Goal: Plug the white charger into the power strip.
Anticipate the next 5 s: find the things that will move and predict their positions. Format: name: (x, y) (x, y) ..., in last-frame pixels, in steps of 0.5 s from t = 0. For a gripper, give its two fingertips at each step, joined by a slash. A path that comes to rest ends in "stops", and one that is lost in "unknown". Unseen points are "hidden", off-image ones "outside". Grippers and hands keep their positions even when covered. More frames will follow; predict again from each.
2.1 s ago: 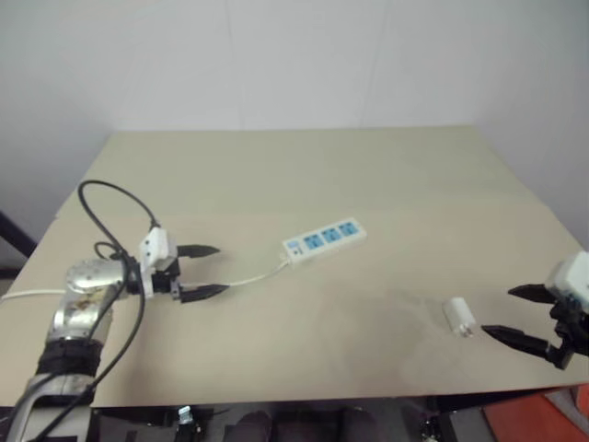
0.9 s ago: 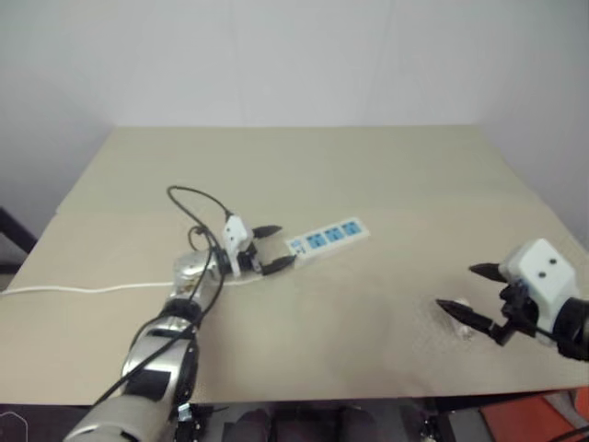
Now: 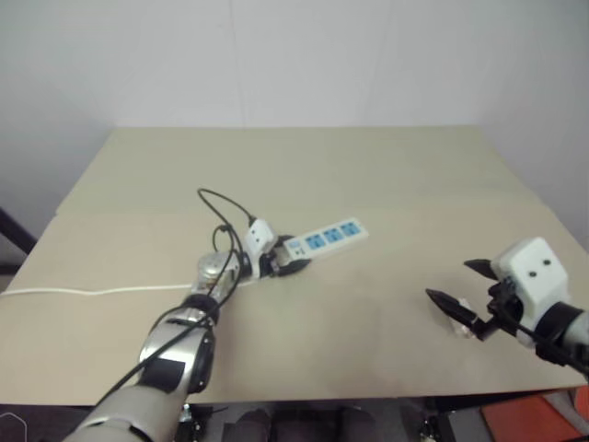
white power strip with blue sockets: (327, 239) (332, 252) (335, 284) (334, 285) (334, 285) (334, 285) (334, 285) (330, 285) stops
white charger: (462, 317) (462, 317) (465, 318) (463, 316) (463, 316) (463, 315) (461, 309) (378, 244) (322, 247) (312, 257) (309, 263)
left gripper: (297, 237)/(312, 260) (300, 246)/(313, 272) (303, 265)/(306, 297) (302, 268)/(305, 300) (302, 268)/(305, 300) (302, 268)/(305, 300) (302, 267)/(305, 299) (298, 267)/(301, 300) stops
right gripper: (463, 262)/(425, 290) (461, 252)/(425, 281) (455, 275)/(423, 290) (460, 286)/(437, 296) (459, 294)/(434, 303) (455, 298)/(433, 308) (447, 294)/(438, 303) (369, 230)/(360, 239) (318, 230)/(310, 240) (307, 242)/(301, 253) (304, 248)/(299, 261)

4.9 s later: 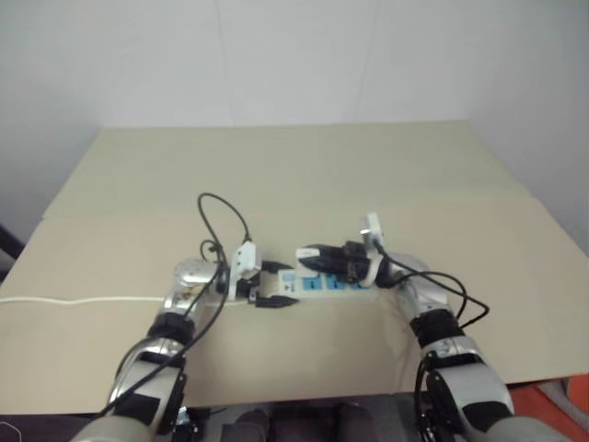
right gripper: (303, 248)/(298, 261) (306, 250)/(302, 263) (307, 255)/(304, 271) (301, 254)/(297, 269) (301, 253)/(298, 273) (308, 252)/(305, 279) (314, 252)/(311, 278) (311, 253)/(307, 274) (309, 255)/(304, 271) (307, 257)/(302, 272) (306, 259)/(301, 275)

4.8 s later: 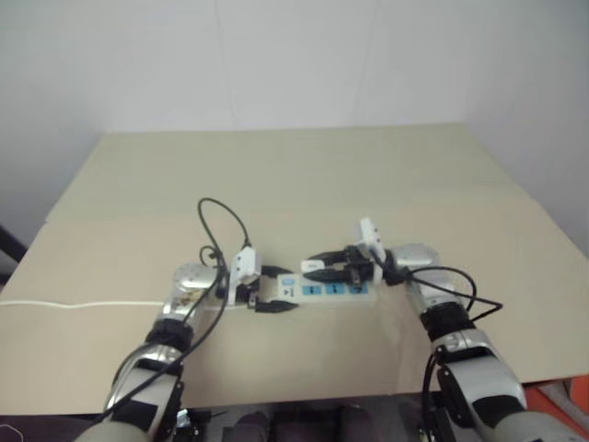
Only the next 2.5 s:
left gripper: (294, 273)/(299, 306) (293, 273)/(298, 305) (292, 274)/(298, 305) (285, 274)/(289, 307) (245, 271)/(248, 307) (211, 267)/(215, 305)
right gripper: (306, 259)/(302, 274) (305, 260)/(301, 276) (303, 258)/(300, 285) (308, 255)/(307, 289) (381, 260)/(376, 297) (458, 262)/(449, 302)

